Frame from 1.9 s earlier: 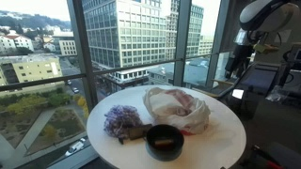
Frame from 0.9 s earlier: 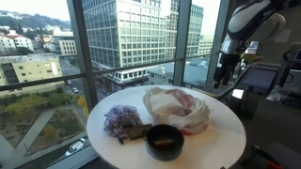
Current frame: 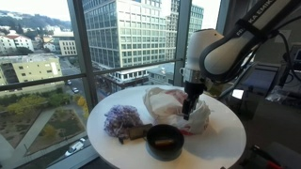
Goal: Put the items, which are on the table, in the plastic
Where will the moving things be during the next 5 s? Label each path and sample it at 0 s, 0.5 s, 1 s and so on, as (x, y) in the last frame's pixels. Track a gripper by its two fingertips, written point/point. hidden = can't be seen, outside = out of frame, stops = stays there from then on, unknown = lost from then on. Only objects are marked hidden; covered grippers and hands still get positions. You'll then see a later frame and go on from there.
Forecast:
gripper: (192, 109)/(186, 119) (194, 125)/(183, 135) (186, 135)/(174, 142) (185, 133)/(174, 142) (184, 141)/(179, 147) (181, 143)/(179, 144) (181, 143)/(180, 144) (180, 131)/(178, 132) (182, 126)/(180, 127) (190, 124)/(181, 127) (188, 131)/(174, 132)

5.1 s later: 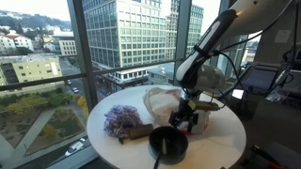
small black pot with handle: (168, 145) (168, 145) (167, 145) (165, 143) (161, 139) (159, 126) (163, 111) (166, 103) (168, 102) (171, 102) (173, 106)
gripper: (188, 133)/(174, 134) (189, 143)/(176, 145) (184, 147)/(178, 148) (178, 147)/(176, 147) (177, 146)/(175, 146) (173, 133)/(171, 133) (175, 117)/(173, 116) (180, 109)/(178, 108) (180, 111)/(178, 110) (182, 109)/(180, 108) (187, 111)/(185, 110)

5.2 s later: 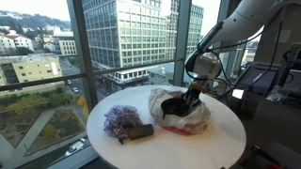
gripper: (187, 112)/(185, 111) (188, 110)/(178, 106) (188, 109)/(175, 106) (185, 124)/(172, 128) (173, 123)/(161, 130) (169, 125)/(162, 137) (160, 125)/(159, 139) (147, 127)/(152, 141) (141, 124)/(149, 136) (138, 124)/(143, 138) (141, 122)/(144, 135)

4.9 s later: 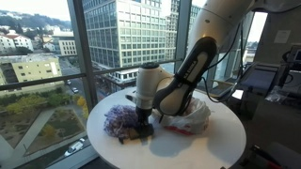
dark rectangular block: (141, 131) (141, 131) (141, 130) (147, 118) (155, 103) (166, 94) (170, 101) (171, 106) stops
gripper: (139, 122)/(143, 136) (144, 123)/(146, 136) (146, 127)/(147, 136) (152, 122)/(151, 130) (162, 105)/(159, 112) (174, 94)/(169, 98) (177, 104)/(173, 108) (177, 106)/(171, 113) (164, 106)/(157, 114) (144, 108)/(136, 117) (142, 110)/(133, 120)

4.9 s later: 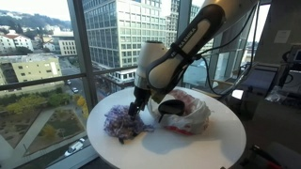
purple checkered cloth: (124, 123) (124, 123) (124, 123) (124, 123) (125, 125) (130, 123) (135, 114) (139, 96) (151, 80) (165, 75) (169, 76)
gripper: (141, 110)/(133, 120) (140, 109)/(131, 119) (134, 112)/(124, 121) (135, 122)/(125, 131) (134, 126)/(128, 132) (139, 122)/(137, 123) (141, 101)/(139, 102) (144, 77)/(142, 76) (153, 56)/(151, 54) (165, 44)/(164, 43) (169, 46)/(168, 45)

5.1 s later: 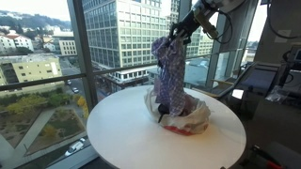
purple checkered cloth: (170, 76) (174, 90) (176, 99) (176, 103) stops
gripper: (170, 49)/(168, 47) (174, 74)/(172, 73) (176, 91)/(174, 91) (173, 102)/(171, 102) (172, 109)/(170, 109) (173, 107)/(165, 107) (178, 94)/(163, 94) (191, 99)/(175, 99) (196, 104)/(182, 103) (202, 108)/(188, 106) (202, 114)/(191, 111)

